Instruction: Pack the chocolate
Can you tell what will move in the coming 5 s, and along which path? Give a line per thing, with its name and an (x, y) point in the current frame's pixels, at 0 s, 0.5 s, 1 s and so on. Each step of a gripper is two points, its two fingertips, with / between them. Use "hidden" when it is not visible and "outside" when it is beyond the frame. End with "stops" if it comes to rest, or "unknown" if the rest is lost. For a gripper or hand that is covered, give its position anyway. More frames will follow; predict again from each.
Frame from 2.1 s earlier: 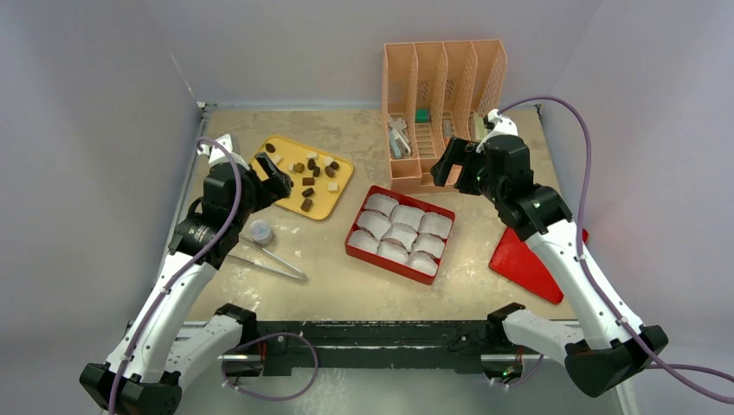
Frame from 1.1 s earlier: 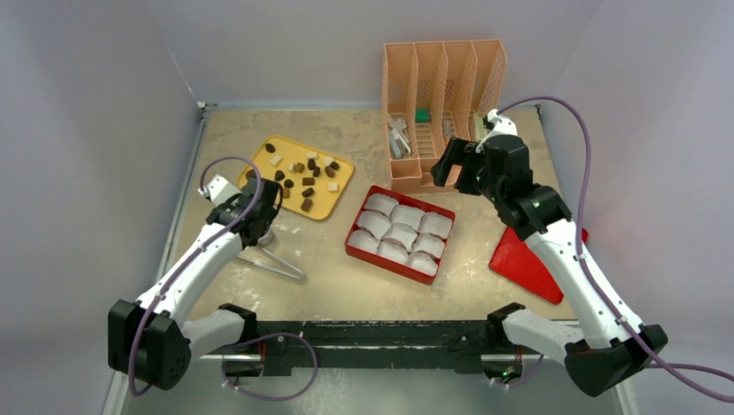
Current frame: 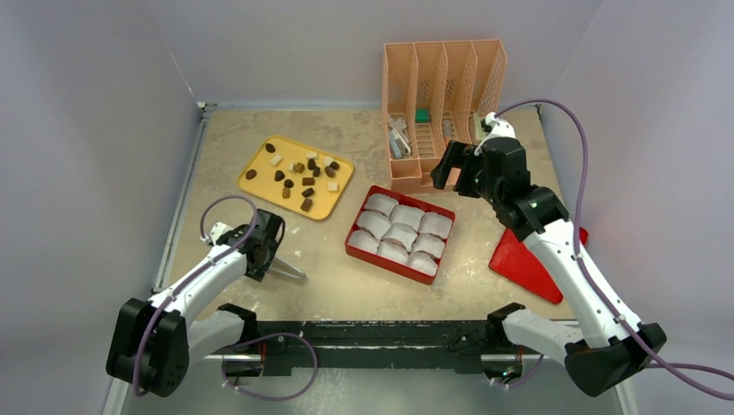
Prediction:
metal tongs: (265, 259) (265, 264) (265, 264) (256, 252) (242, 233) (249, 209) (265, 206) (283, 209) (292, 212) stops
robot's left gripper: (258, 269)/(268, 251) (259, 272)/(266, 257) (259, 273)/(267, 255) (254, 275)/(259, 263) (240, 246)/(245, 232) (248, 208)/(260, 201) (265, 211)/(277, 210) (281, 213)/(293, 213) (287, 213)/(300, 214) (289, 220)/(300, 220) (290, 219)/(300, 220)

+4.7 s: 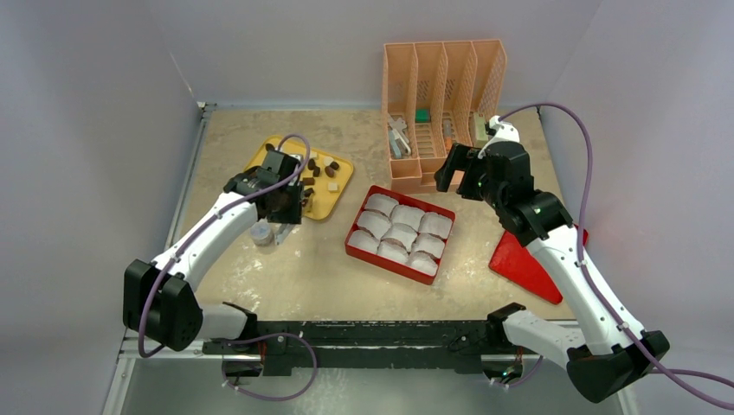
metal tongs: (294, 216) (296, 211) (324, 200) (359, 213) (359, 215) (357, 215) (347, 207) (323, 200) (306, 204) stops
brown rectangular chocolate: (306, 203) (313, 196) (349, 178) (383, 196) (381, 203) stops
robot's left gripper: (290, 220)/(300, 221) (295, 213)/(304, 213) (322, 200)/(332, 200) (357, 214)/(366, 216) (356, 216)/(365, 218) (354, 216)/(365, 218) (350, 210)/(359, 211) (320, 205)/(331, 206) (300, 211)/(312, 212) stops

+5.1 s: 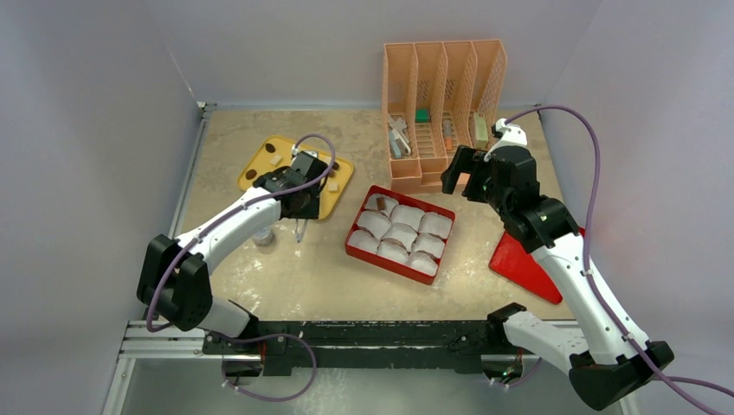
metal tongs: (304, 210) (304, 211) (310, 204) (330, 206) (355, 212) (374, 221) (382, 227) (382, 227) (382, 227) (371, 220) (348, 205)
dark oblong chocolate: hidden hidden (322, 185) (349, 186) (378, 193) (400, 204) (407, 214) (407, 214) (407, 214) (409, 222) (409, 222)
robot's left gripper: (296, 212)/(310, 213) (298, 214)/(309, 215) (302, 209)/(313, 209) (321, 202)/(332, 203) (354, 212)/(365, 213) (372, 221)/(383, 223) (376, 228)/(386, 230) (376, 228)/(386, 231) (376, 228)/(386, 231) (376, 227)/(387, 229) (354, 206)/(364, 208)

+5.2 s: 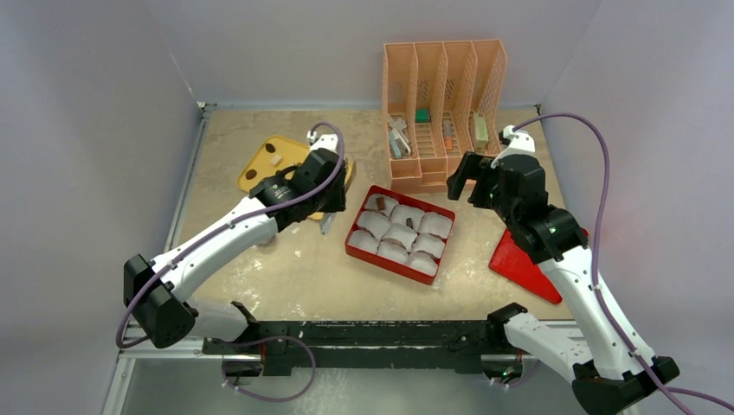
metal tongs: (337, 198) (333, 201) (330, 203) (327, 204) (325, 202) (343, 206) (376, 215) (394, 228) (408, 241) (408, 239) (404, 235)
white square chocolate: hidden hidden hidden hidden hidden hidden (403, 193) (421, 210) (435, 227) stops
robot's left gripper: (333, 198)/(344, 199) (321, 206)/(332, 207) (319, 207)/(331, 208) (319, 208)/(329, 208) (316, 207)/(326, 208) (329, 204)/(339, 205) (371, 215)/(381, 217) (394, 226)/(403, 229) (402, 241)/(411, 244) stops

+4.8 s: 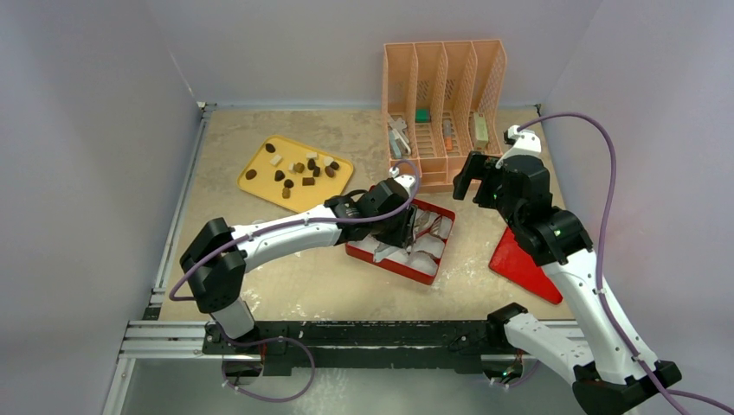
metal tongs: (407, 238) (396, 227) (354, 202) (329, 191) (324, 192) (322, 194) (322, 195) (320, 194) (334, 200) (372, 220) (388, 236)
brown oval chocolate: (329, 172) (329, 172) hidden hidden hidden hidden hidden (329, 171) (355, 176) (404, 200) (423, 220)
robot's left gripper: (401, 238)/(412, 242) (390, 224)/(402, 228) (352, 199)/(364, 200) (317, 196)/(328, 195) (317, 198)/(329, 197) (315, 197)/(327, 196) (316, 197)/(327, 196) (313, 199)/(325, 198) (327, 201)/(338, 202) (365, 218)/(374, 222) (383, 237)/(392, 242)

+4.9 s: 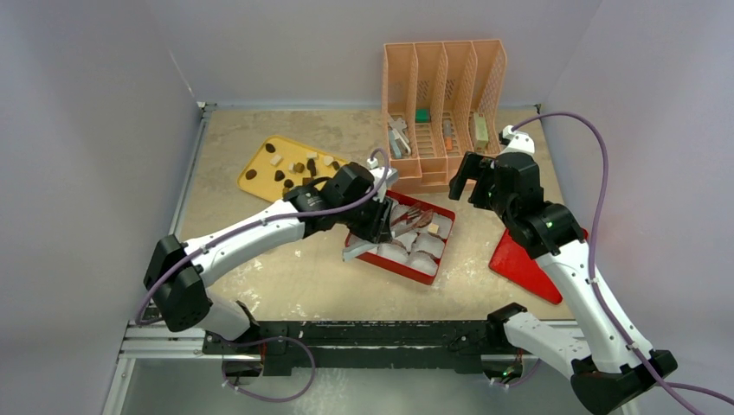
metal tongs: (387, 234) (394, 248) (395, 249) (395, 250) (393, 251) (393, 251) (391, 245) (375, 226) (338, 200) (328, 186) (328, 178)
brown oval chocolate: (422, 218) (429, 235) (429, 238) (428, 239) (423, 243) stops
robot's left gripper: (381, 234)/(391, 239) (387, 247)/(396, 252) (388, 250)/(397, 256) (387, 251)/(396, 256) (386, 251)/(396, 257) (386, 252)/(396, 258) (385, 250)/(395, 256) (379, 225)/(389, 229) (327, 196)/(340, 197) (319, 193)/(331, 194) (321, 185)/(333, 186)

